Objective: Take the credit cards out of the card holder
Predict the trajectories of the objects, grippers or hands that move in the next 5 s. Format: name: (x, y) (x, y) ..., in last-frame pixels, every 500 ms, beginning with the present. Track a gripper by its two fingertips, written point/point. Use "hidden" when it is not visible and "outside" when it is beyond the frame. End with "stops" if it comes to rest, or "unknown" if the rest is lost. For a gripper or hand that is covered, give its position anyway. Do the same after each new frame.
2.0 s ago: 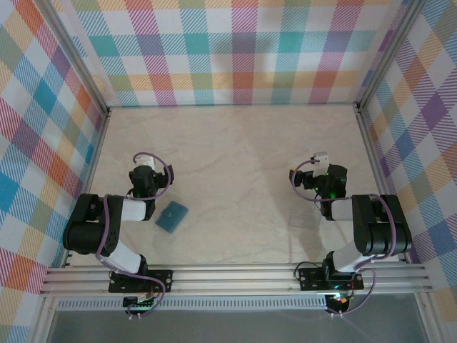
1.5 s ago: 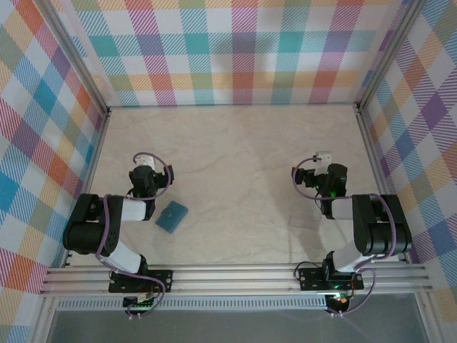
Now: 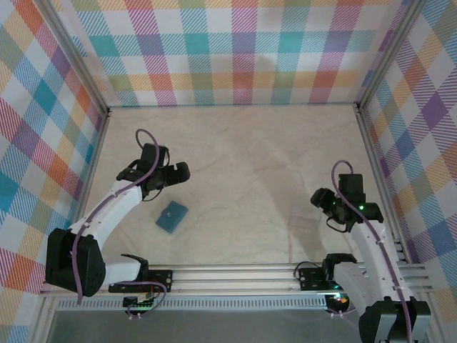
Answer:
teal card holder: (171, 217) (171, 217) (171, 217) (171, 217) (171, 217) (171, 217) (171, 217) (171, 217) (173, 218) (175, 220) (184, 226)
clear plastic tray: (304, 217) (304, 216) (304, 215) (304, 214) (303, 214) (300, 213) (294, 207) (278, 196) (258, 184) (238, 173) (233, 171)
robot's left gripper: (161, 178)/(184, 172) (163, 186)/(186, 179) (163, 187)/(186, 179) (164, 186)/(187, 178) (165, 183)/(189, 176) (166, 184)/(189, 176) (167, 184)/(190, 177) (164, 199)/(187, 192) (162, 210)/(186, 203) (164, 215)/(186, 208) (177, 220)/(197, 213)
robot's right gripper: (317, 198)/(330, 208) (319, 208)/(327, 214) (318, 204)/(324, 208) (318, 204)/(325, 209) (316, 203)/(322, 207) (314, 206)/(317, 207) (313, 209)/(313, 210) (292, 190)/(293, 190) (258, 165)/(259, 165) (246, 161)/(247, 162) (244, 161)/(251, 162)

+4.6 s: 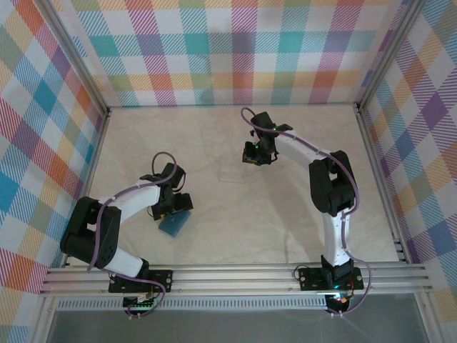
teal card holder: (175, 221) (186, 227) (198, 233) (198, 233) (200, 232) stops
robot's left gripper: (166, 215)/(187, 209) (180, 221)/(199, 213) (195, 217)/(213, 207) (175, 226)/(187, 221) (177, 235)/(185, 232) (183, 240)/(190, 237) (182, 230)/(188, 227) (181, 235)/(186, 233) (182, 235)/(187, 234) (190, 222)/(197, 220) (197, 228)/(204, 225)
robot's right gripper: (245, 162)/(248, 163) (245, 159)/(253, 161) (244, 182)/(253, 184) (220, 229)/(230, 229) (203, 250)/(212, 250) (214, 235)/(223, 237) (204, 221)/(213, 223) (205, 222)/(213, 223) (204, 222)/(206, 223) (208, 223)/(209, 223) (209, 223)/(210, 224)

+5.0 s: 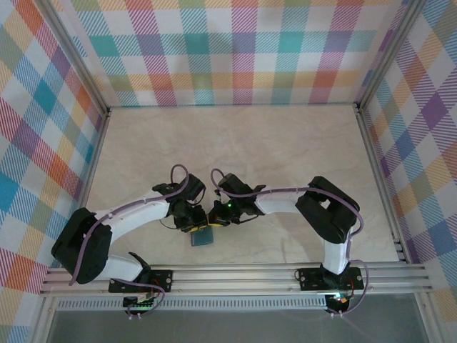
teal card holder: (201, 231) (202, 231) (203, 231) (213, 228) (222, 227) (225, 228) (226, 228) stops
robot's left gripper: (197, 228)/(204, 226) (197, 229)/(205, 227) (199, 229)/(203, 228) (196, 227)/(197, 227) (202, 230)/(203, 230) (202, 232)/(202, 232) (204, 232)/(204, 232) stops
robot's right gripper: (209, 223)/(210, 224) (211, 224)/(211, 224) (211, 223)/(212, 223) (220, 219)/(221, 219) (229, 218)/(240, 219) (216, 218)/(238, 217) (212, 217)/(234, 215) (217, 216)/(239, 213) (218, 212)/(240, 209) (218, 216)/(240, 213) (218, 217)/(240, 213)

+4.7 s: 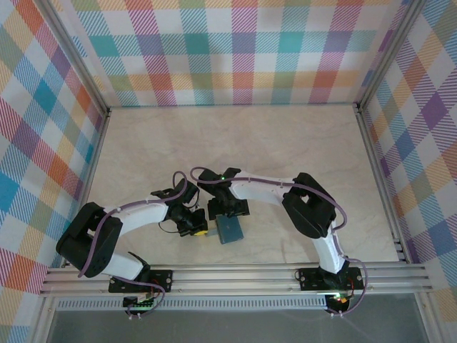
robot's left gripper: (205, 232)/(206, 232) (205, 232)/(206, 232) (206, 232)/(206, 232) (205, 232)/(206, 231) (198, 226)/(202, 225) (217, 232)/(218, 231) (219, 231)/(220, 231) (218, 231)/(220, 230) (216, 223)/(218, 222) (217, 229)/(219, 228) (217, 227)/(219, 227)
robot's right gripper: (217, 217)/(239, 214) (219, 216)/(240, 213) (223, 213)/(242, 210) (233, 213)/(239, 212) (237, 212)/(239, 212) (232, 211)/(239, 211) (229, 212)/(245, 213) (237, 213)/(245, 213) (242, 216)/(244, 216) (236, 213)/(241, 214) (243, 218)/(264, 217)

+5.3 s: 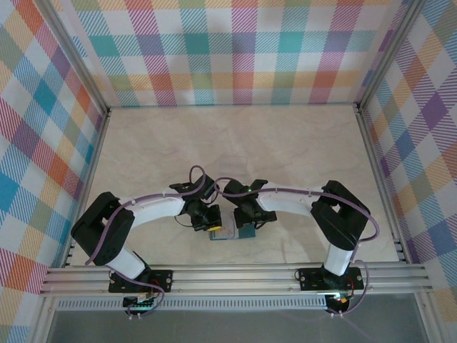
clear plastic tray: (232, 171) (232, 171) (232, 171) (232, 171) (232, 171) (232, 171) (232, 171) (232, 171) (232, 174) (233, 179) (235, 183)
robot's left gripper: (217, 227)/(219, 227) (214, 228)/(216, 227) (225, 222)/(227, 221) (236, 227)/(238, 227) (238, 230)/(240, 230) stops
robot's right gripper: (246, 222)/(267, 217) (244, 208)/(265, 207) (246, 176)/(263, 179) (247, 153)/(256, 155) (245, 157)/(251, 159) (244, 158)/(249, 158) (241, 161)/(247, 162) (243, 162)/(247, 162) (242, 164)/(246, 164) (243, 166)/(245, 166) (246, 174)/(250, 175)

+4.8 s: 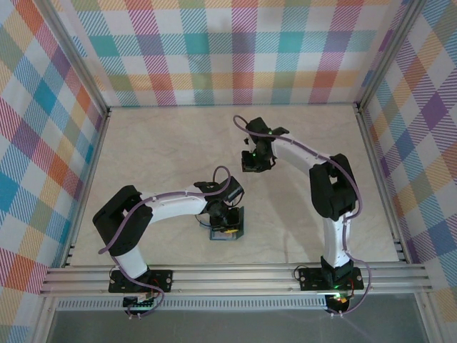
robot's left gripper: (234, 230)/(236, 230) (237, 232)/(239, 231) (238, 234)/(239, 233) (234, 230)/(236, 230) (219, 228)/(221, 227) (215, 229)/(217, 229) (216, 229)/(218, 229) (216, 229)/(217, 229) (217, 224)/(219, 224) (218, 228)/(220, 228) (218, 229)/(219, 229)
robot's right gripper: (245, 171)/(247, 171) (246, 176)/(255, 177) (249, 206)/(252, 207) (246, 220)/(248, 221) (241, 222)/(245, 224) (233, 222)/(240, 224) (232, 225)/(238, 226) (236, 224)/(240, 225) (235, 222)/(242, 223) (236, 226)/(243, 228) (231, 225)/(236, 227)

